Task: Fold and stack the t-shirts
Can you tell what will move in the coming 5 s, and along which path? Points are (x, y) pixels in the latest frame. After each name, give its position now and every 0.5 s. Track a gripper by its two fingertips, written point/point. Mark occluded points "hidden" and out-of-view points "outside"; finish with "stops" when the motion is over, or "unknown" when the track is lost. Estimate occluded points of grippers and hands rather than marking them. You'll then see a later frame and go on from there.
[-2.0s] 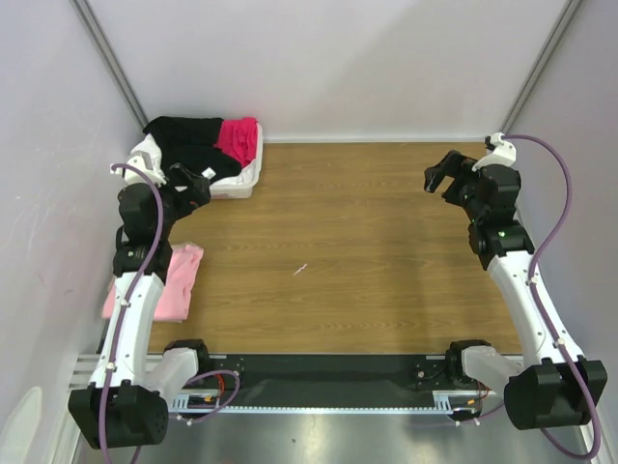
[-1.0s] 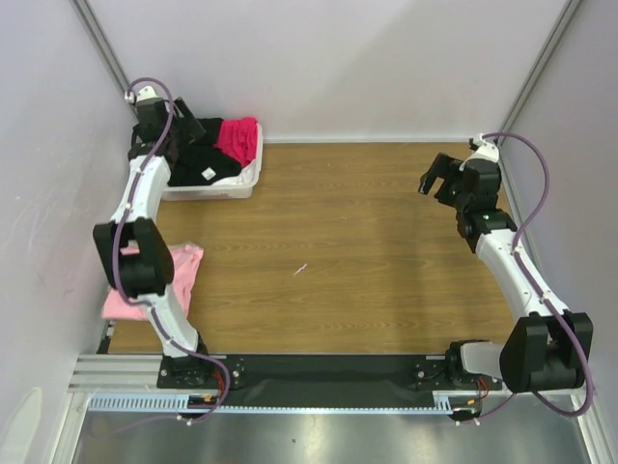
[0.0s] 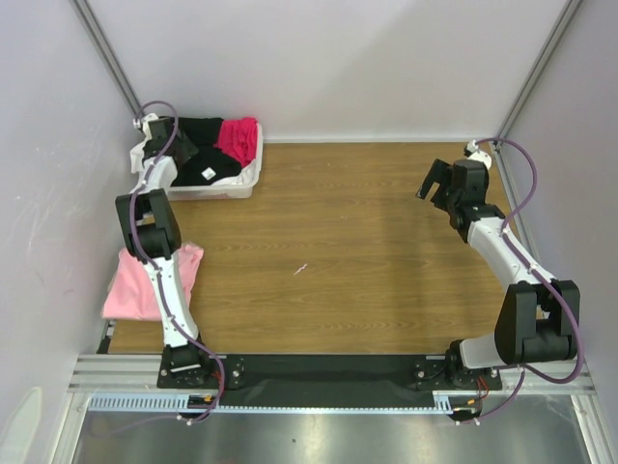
black t-shirt: (193, 151) (193, 151) (193, 146) (203, 118) (286, 165) (332, 206) (332, 218) stops
robot's left gripper: (174, 164)/(191, 150) (187, 153)/(187, 153) (184, 127)/(184, 127) (201, 44)/(201, 44) (286, 58)/(286, 58) (384, 158)/(384, 158) (403, 150)/(422, 154) (318, 156)/(351, 162) (283, 232)/(310, 236) (299, 243)/(321, 247) (308, 236)/(325, 241)
robot's right gripper: (423, 187)/(451, 200) (422, 184)/(451, 198) (421, 180)/(450, 194) (431, 164)/(462, 179) (451, 193)/(481, 211) (454, 211)/(485, 229) (428, 231)/(457, 245) (407, 228)/(435, 239) (377, 217)/(398, 220) (362, 219)/(381, 221) (375, 208)/(396, 212)

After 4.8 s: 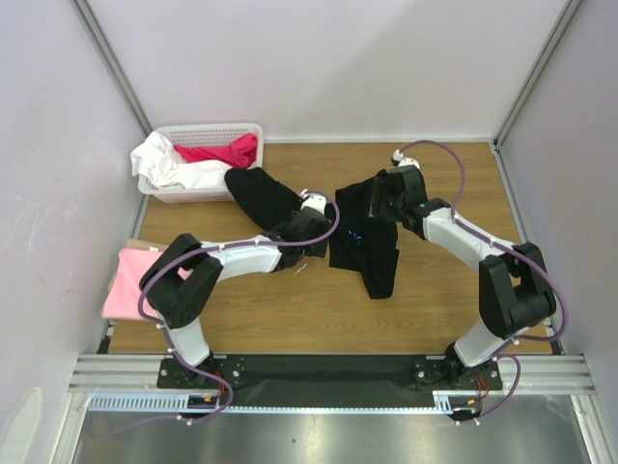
black t-shirt: (330, 221) (330, 221) (330, 221) (330, 221) (330, 221) (330, 220) (338, 219) (351, 217) (357, 211) (363, 210) (365, 211)
robot's left gripper: (303, 239)/(323, 244) (311, 234)/(322, 237) (313, 235)/(313, 235) (310, 216)/(310, 216) (307, 214)/(307, 214) (304, 212)/(304, 212) (296, 206)/(296, 206) (294, 183)/(294, 183) (300, 157)/(300, 157) (289, 130)/(316, 145) (278, 170)/(311, 179)
robot's right gripper: (371, 209)/(391, 212) (383, 216)/(403, 220) (381, 217)/(402, 222) (361, 219)/(381, 221) (357, 216)/(373, 217) (366, 220)/(368, 221) (394, 209)/(394, 209) (435, 203)/(435, 203) (454, 206)/(454, 206) (452, 192)/(457, 194) (417, 210)/(440, 219)

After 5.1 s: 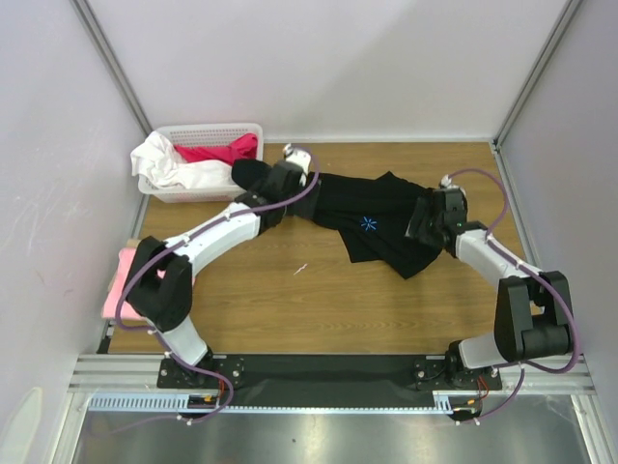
black t-shirt: (365, 211) (365, 211) (369, 212) (379, 215) (390, 219) (398, 222) (398, 224) (398, 229) (399, 238) (387, 236) (386, 236)
robot's left gripper: (279, 197)/(310, 206) (288, 218)/(315, 224) (292, 214)/(319, 219) (295, 215)/(321, 221) (306, 218)/(331, 224) (315, 226)/(329, 230) (321, 228)/(321, 228) (314, 242)/(314, 242) (302, 246)/(302, 246) (288, 200)/(288, 200) (282, 173)/(287, 174)
robot's right gripper: (408, 231)/(430, 239) (406, 243)/(425, 252) (414, 242)/(429, 251) (443, 248)/(455, 259) (468, 248)/(478, 259) (460, 222)/(474, 233) (394, 227)/(407, 232) (391, 238)/(403, 243) (408, 255)/(421, 261) (415, 257)/(427, 264) (417, 261)/(428, 268)

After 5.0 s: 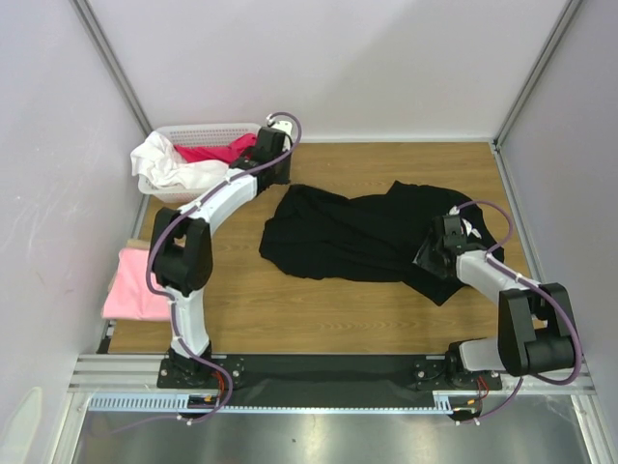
black t-shirt: (386, 236) (384, 238) (384, 238) (384, 238) (384, 238) (382, 238) (379, 240) (370, 244) (357, 252) (351, 254) (351, 254)
robot's left gripper: (279, 173)/(287, 174) (275, 204)/(300, 208) (265, 253)/(287, 252) (266, 258)/(283, 256) (270, 261)/(278, 260) (273, 261)/(275, 261) (273, 263)/(273, 263) (256, 292)/(256, 292) (232, 303)/(255, 298) (243, 246)/(276, 240) (260, 224)/(286, 223)
robot's right gripper: (417, 262)/(428, 269) (408, 253)/(423, 261) (399, 237)/(414, 244) (400, 239)/(415, 246) (399, 240)/(414, 247) (400, 241)/(415, 248) (402, 243)/(416, 249) (404, 243)/(418, 249) (407, 243)/(422, 250) (395, 230)/(410, 237) (397, 226)/(413, 233)

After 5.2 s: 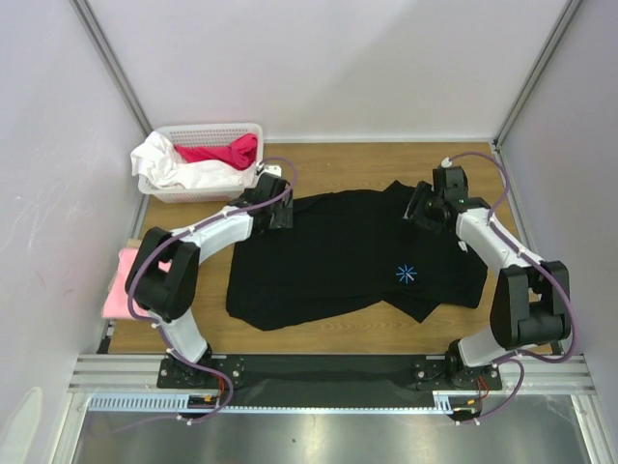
white laundry basket: (201, 163) (201, 163) (201, 163) (201, 163) (201, 163) (201, 163) (201, 163) (195, 162) (188, 160) stops
robot's left gripper: (260, 219)/(286, 219) (267, 223)/(284, 224) (268, 188)/(268, 188) (261, 166)/(278, 173) (263, 207)/(284, 216) (264, 212)/(277, 217) (268, 193)/(268, 193) (265, 168)/(270, 171) (261, 150)/(288, 161) (289, 198)/(316, 207) (278, 255)/(307, 258)
robot's right gripper: (402, 217)/(417, 225) (422, 202)/(438, 211) (422, 202)/(439, 211) (418, 204)/(433, 212) (416, 204)/(431, 212) (415, 205)/(431, 213) (415, 203)/(430, 211) (412, 199)/(427, 207) (421, 201)/(435, 210) (427, 227)/(440, 236) (434, 210)/(446, 219)

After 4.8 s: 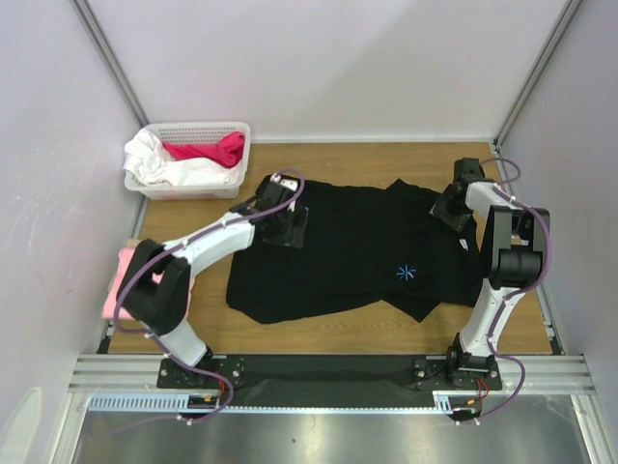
black t-shirt: (350, 248) (363, 235) (363, 235) (363, 235) (363, 235) (361, 236) (357, 237) stops
robot's left gripper: (273, 238)/(302, 242) (270, 281)/(301, 281) (255, 308)/(282, 301) (248, 316)/(273, 307) (256, 308)/(270, 303) (269, 276)/(269, 276) (239, 287)/(266, 280) (237, 311)/(261, 301) (270, 290)/(292, 285) (296, 275)/(318, 273) (301, 274)/(322, 274)
robot's right gripper: (433, 221)/(445, 230) (433, 194)/(444, 203) (422, 177)/(436, 185) (422, 225)/(436, 233) (374, 235)/(389, 236) (321, 264)/(333, 258) (338, 256)/(353, 254) (349, 255)/(363, 254) (420, 254)/(436, 262) (429, 281)/(430, 281) (428, 289)/(428, 289)

